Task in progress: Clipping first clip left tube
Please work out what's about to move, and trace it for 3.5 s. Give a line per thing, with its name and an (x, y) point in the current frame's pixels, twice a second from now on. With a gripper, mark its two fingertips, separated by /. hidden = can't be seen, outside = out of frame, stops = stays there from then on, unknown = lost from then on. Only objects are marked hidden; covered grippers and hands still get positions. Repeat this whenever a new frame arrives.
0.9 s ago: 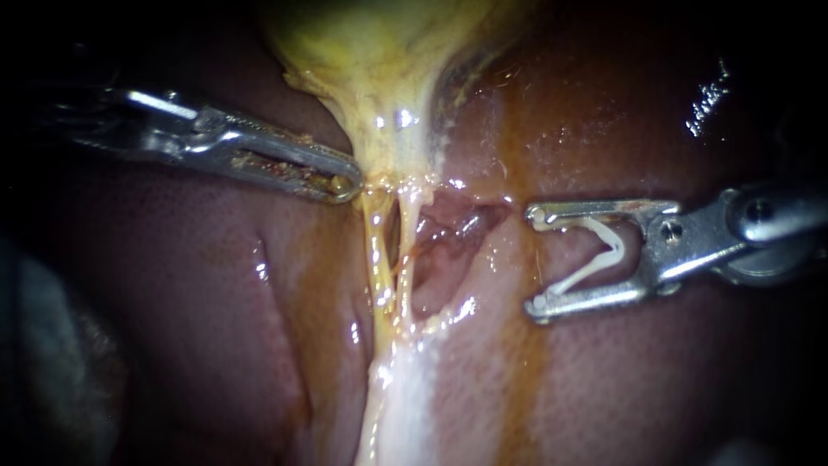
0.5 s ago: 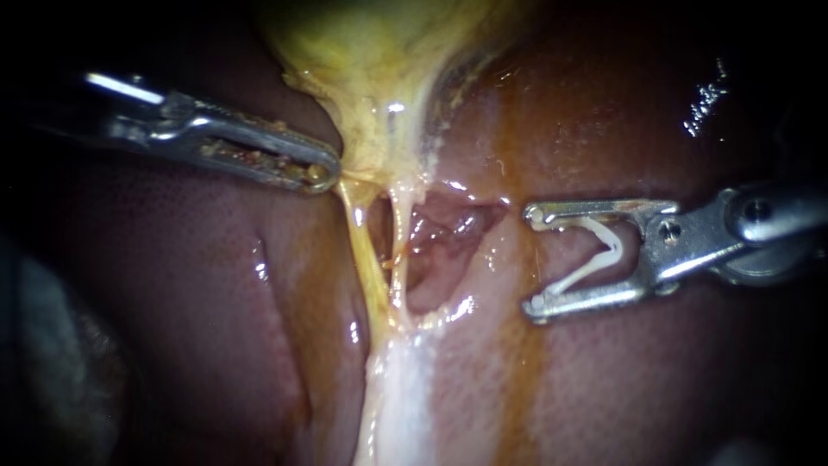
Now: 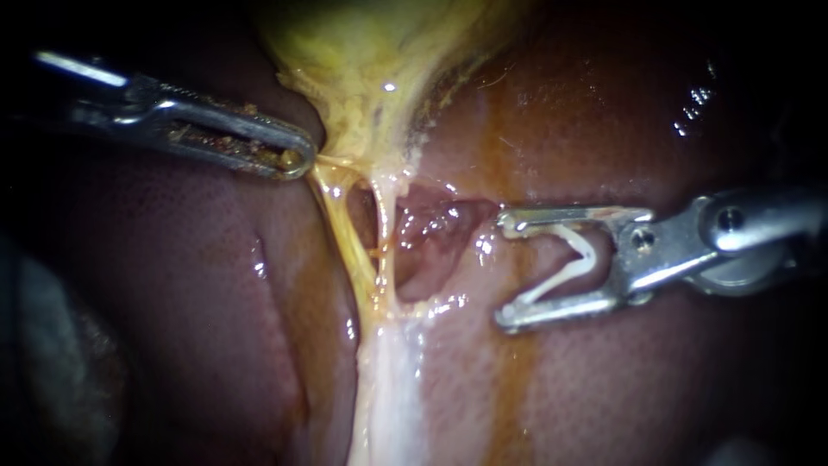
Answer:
white surgical clip: (556, 264) (479, 274) (414, 284) (401, 291) (368, 302) (334, 319) (318, 327) (313, 326)
yellow tissue tube: (351, 243) (351, 243) (352, 244) (354, 247) (349, 248) (335, 254) (325, 258) (321, 256)
pale pink tissue tube: (386, 246) (387, 246) (389, 246) (392, 247) (386, 247) (377, 251) (372, 253) (370, 252)
right gripper: (498, 221)/(497, 320) (425, 236)/(418, 328) (366, 250)/(356, 336) (362, 261)/(349, 344) (323, 271)/(316, 351) (284, 288)/(281, 369) (267, 298)/(261, 375) (260, 299)/(251, 369)

